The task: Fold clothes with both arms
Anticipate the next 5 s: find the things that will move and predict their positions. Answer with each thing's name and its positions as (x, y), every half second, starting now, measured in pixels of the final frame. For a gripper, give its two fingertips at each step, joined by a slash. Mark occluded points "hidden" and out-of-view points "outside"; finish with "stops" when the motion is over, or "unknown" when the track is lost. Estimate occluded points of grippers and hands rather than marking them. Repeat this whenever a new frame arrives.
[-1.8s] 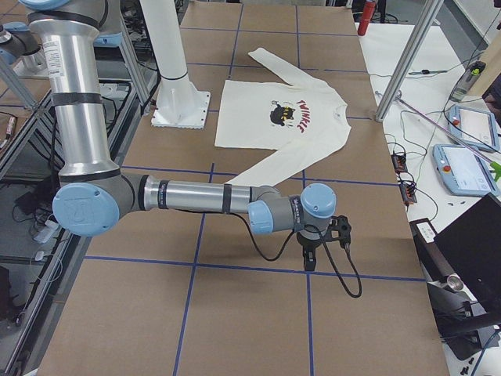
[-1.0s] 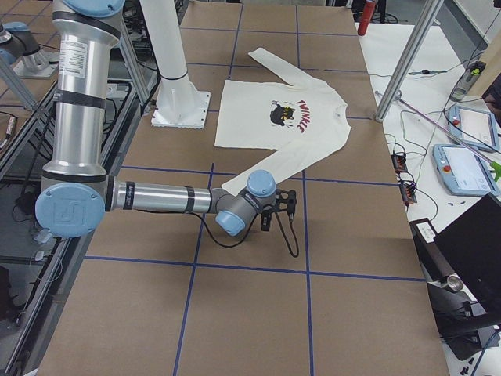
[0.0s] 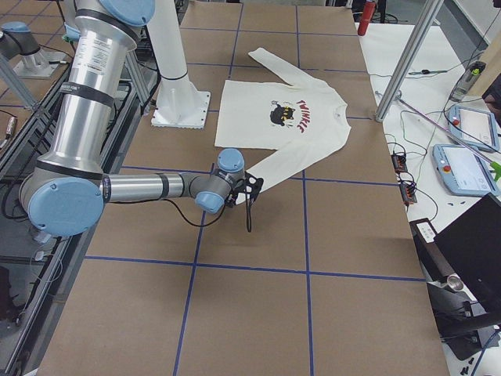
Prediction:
robot's left gripper: outside outside outside outside outside outside outside outside (288, 10)/(286, 13) (282, 32)/(281, 37) (268, 44)/(268, 49)
robot's right gripper: (242, 188)/(234, 203) (239, 195)/(232, 208) (236, 200)/(233, 205) (237, 194)/(237, 194) (269, 149)/(269, 149) (301, 97)/(301, 98) (303, 72)/(303, 72) (291, 67)/(290, 70) (296, 55)/(293, 67) (308, 70)/(304, 85) (307, 89)/(302, 104)

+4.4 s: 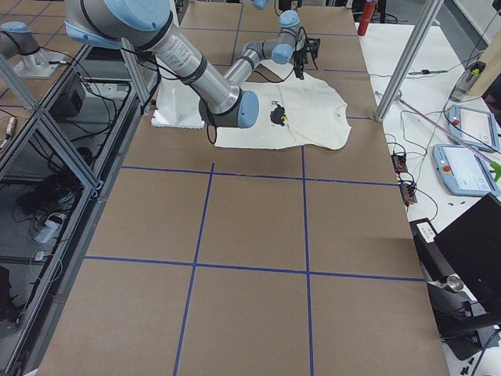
robot's left gripper: (284, 28)/(283, 33) (272, 42)/(272, 47) (260, 45)/(260, 49) (260, 46)/(260, 51) (261, 49)/(261, 53) (260, 51)/(259, 52) (259, 51)/(259, 52) (276, 53)/(276, 53) (304, 57)/(305, 57) (303, 104)/(304, 104) (291, 125)/(291, 125)
robot's right gripper: (305, 64)/(302, 78) (307, 87)/(303, 102) (307, 91)/(302, 106) (306, 96)/(301, 111) (306, 102)/(300, 117) (306, 103)/(300, 118) (305, 106)/(300, 121) (308, 120)/(304, 135) (311, 143)/(309, 161) (313, 149)/(312, 167) (315, 149)/(313, 168)

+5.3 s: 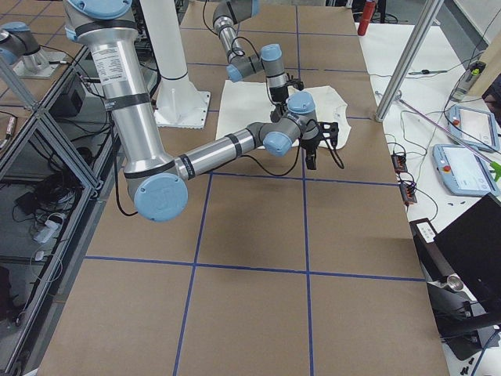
robot's left gripper: (287, 127)/(287, 127) (281, 129)/(281, 129) (276, 122)/(278, 125) (283, 93)/(284, 95) (294, 74)/(294, 77) stops
robot's right gripper: (315, 150)/(314, 169) (315, 152)/(314, 171) (317, 149)/(316, 168) (300, 128)/(295, 146) (271, 123)/(263, 139) (248, 125)/(237, 138) (232, 129)/(220, 140) (224, 135)/(214, 144) (222, 141)/(215, 147) (218, 144)/(217, 144) (217, 140)/(217, 141)

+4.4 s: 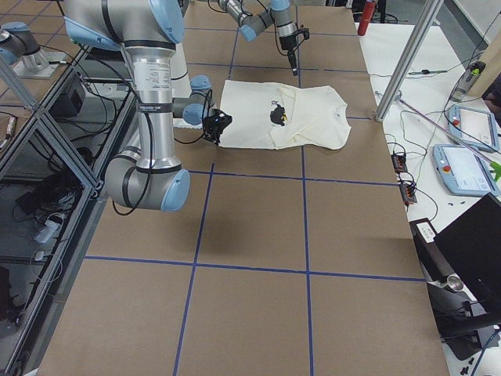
robot's left gripper: (295, 72)/(296, 76) (295, 72)/(296, 76) (280, 72)/(282, 76) (251, 78)/(253, 82) (237, 75)/(240, 81) (229, 77)/(232, 83) (227, 80)/(230, 85) (225, 81)/(228, 85) (225, 82)/(227, 85) (225, 83)/(226, 83) (220, 77)/(220, 78)
robot's right gripper: (219, 143)/(217, 145) (217, 142)/(217, 142) (217, 135)/(217, 136) (219, 133)/(219, 133) (219, 132)/(218, 133) (218, 133)/(218, 133) (218, 133)/(218, 133) (218, 132)/(218, 133) (218, 132)/(218, 133) (218, 132)/(218, 133) (206, 129)/(206, 129)

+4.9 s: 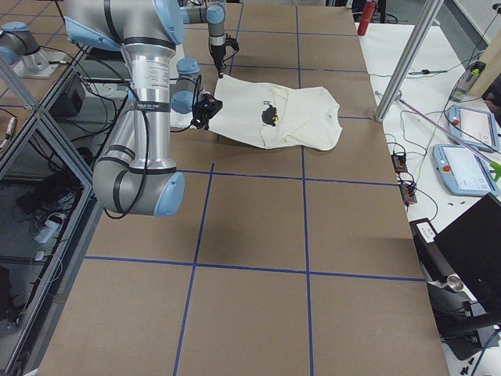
cream long-sleeved shirt: (275, 114) (281, 115) (288, 117) (293, 118) (296, 118) stops
robot's left gripper: (221, 79)/(222, 79) (221, 70)/(222, 70) (261, 67)/(261, 67) (295, 71)/(296, 71) (307, 78)/(308, 78) (310, 82)/(310, 82) (311, 82)/(312, 84) (313, 77)/(314, 80) (311, 74)/(313, 76) stops
robot's right gripper: (208, 129)/(208, 130) (214, 125)/(213, 125) (253, 124)/(253, 124) (296, 131)/(296, 131) (316, 141)/(316, 141) (320, 145)/(320, 146) (321, 144)/(321, 145) (309, 129)/(301, 143) (279, 136)/(268, 150) (274, 141)/(263, 153) (270, 147)/(268, 150)

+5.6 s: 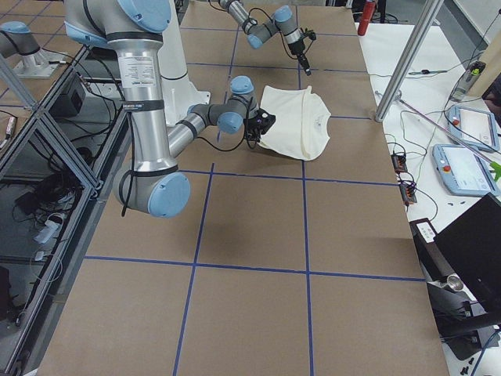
cream long-sleeved shirt: (294, 122) (276, 127) (259, 133) (241, 138) (241, 138) (241, 138) (241, 138) (254, 131) (273, 122) (282, 117) (282, 118)
robot's left gripper: (308, 73)/(310, 75) (305, 74)/(306, 76) (292, 80)/(294, 81) (269, 89)/(272, 91) (257, 94)/(261, 97) (252, 96)/(256, 100) (250, 97)/(254, 100) (262, 93)/(262, 93) (299, 82)/(299, 83) (322, 91)/(323, 91) (318, 85)/(319, 87)
robot's right gripper: (259, 141)/(259, 141) (216, 130)/(216, 131) (197, 125)/(195, 128) (250, 113)/(238, 127) (276, 120)/(264, 136) (279, 122)/(267, 138) (280, 120)/(268, 136) (281, 121)/(269, 137) (282, 119)/(270, 135) (279, 109)/(268, 125) (261, 114)/(254, 128)

